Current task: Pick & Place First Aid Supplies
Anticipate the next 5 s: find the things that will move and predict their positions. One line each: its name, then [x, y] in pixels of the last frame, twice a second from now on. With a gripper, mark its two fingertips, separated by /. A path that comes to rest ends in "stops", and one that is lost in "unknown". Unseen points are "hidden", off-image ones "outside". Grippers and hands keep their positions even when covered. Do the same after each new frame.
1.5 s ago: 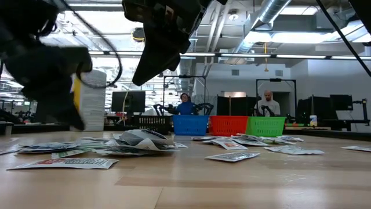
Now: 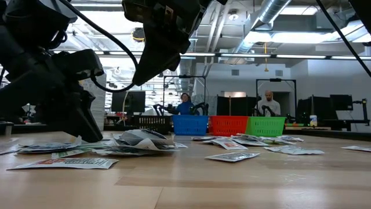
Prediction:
white first aid packet: [96, 143] [102, 128] [109, 112] [120, 88] [125, 43] [120, 20] [119, 9] hidden hidden hidden hidden
robot's left gripper: [91, 150]/[86, 153] [86, 152]/[86, 152] [101, 108]/[100, 108] [118, 82]/[118, 82] [122, 30]/[122, 29] [112, 11]/[112, 10] outside outside outside outside outside
robot's right gripper: [137, 82]/[137, 83] [137, 83]/[137, 83] [136, 82]/[136, 82] [136, 82]/[136, 82] [131, 76]/[131, 77] outside outside outside outside outside outside

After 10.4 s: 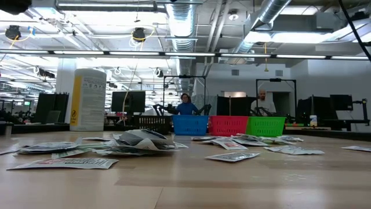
robot's right gripper: outside outside outside outside outside outside outside outside outside outside [144, 20]/[144, 20]

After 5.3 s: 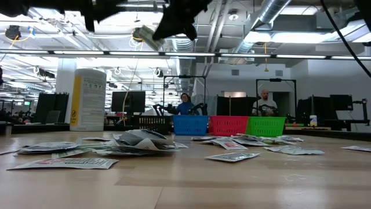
white first aid packet: [151, 38] [152, 30] [154, 29] [155, 30] [154, 30] [154, 32] [152, 48] [150, 74] [157, 92] [158, 103] [152, 107]
robot's left gripper: [126, 9]/[127, 1] [142, 38]/[143, 29] [153, 32]/[153, 25] [155, 28]/[154, 22] [155, 27]/[153, 21] [155, 30]/[154, 26] [155, 37]/[155, 37] [146, 75]/[146, 75] [162, 93]/[162, 93] [158, 99]/[158, 99] [156, 101]/[160, 98]
robot's right gripper: [155, 39]/[155, 39] [153, 32]/[153, 32] [156, 26]/[156, 26] [160, 37]/[160, 37] [156, 31]/[156, 31] [155, 30]/[155, 30] [162, 42]/[162, 45] [170, 67]/[170, 70] [171, 72]/[171, 75] stops

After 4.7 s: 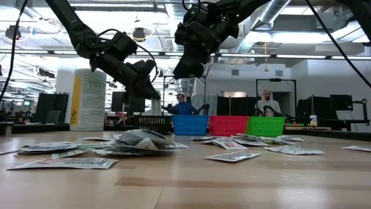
white first aid packet: [156, 105] [149, 108] [147, 112] [147, 114] [147, 114] [147, 114] [147, 114] [147, 115] stops
robot's left gripper: [158, 99]/[159, 98] [152, 105]/[157, 101] [155, 99]/[159, 96] [156, 89]/[160, 87] [156, 75]/[160, 73] [123, 98]/[129, 97] [125, 113]/[131, 112] [155, 99]/[159, 96] [134, 89]/[139, 88] [125, 112]/[131, 111] [142, 110]/[147, 109]
robot's right gripper: [174, 74]/[174, 77] [171, 71]/[171, 75] [162, 63]/[163, 67] [164, 64]/[165, 69] [161, 61]/[161, 66] [154, 54]/[155, 58] [156, 56]/[157, 61] stops

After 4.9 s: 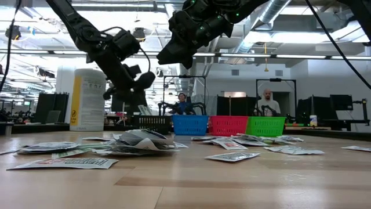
white first aid packet: [147, 116] [152, 124] stops
robot's left gripper: [140, 107]/[146, 105] [161, 93]/[165, 90] [162, 81]/[166, 77] [148, 49]/[149, 42] [123, 47]/[120, 36] [92, 34]/[82, 18] [86, 26]/[76, 8] [73, 21]/[59, 1] [81, 33]/[70, 16] [85, 83]/[74, 70] [95, 124]/[87, 118]
robot's right gripper: [157, 57]/[158, 62] [157, 57]/[158, 61] [162, 62]/[163, 67] [178, 73]/[178, 78] [158, 49]/[158, 56] [131, 5]/[131, 16] [86, 35]/[91, 45] [66, 81]/[72, 88] [117, 92]/[120, 98] [204, 17]/[201, 27] [190, 13]/[191, 22]

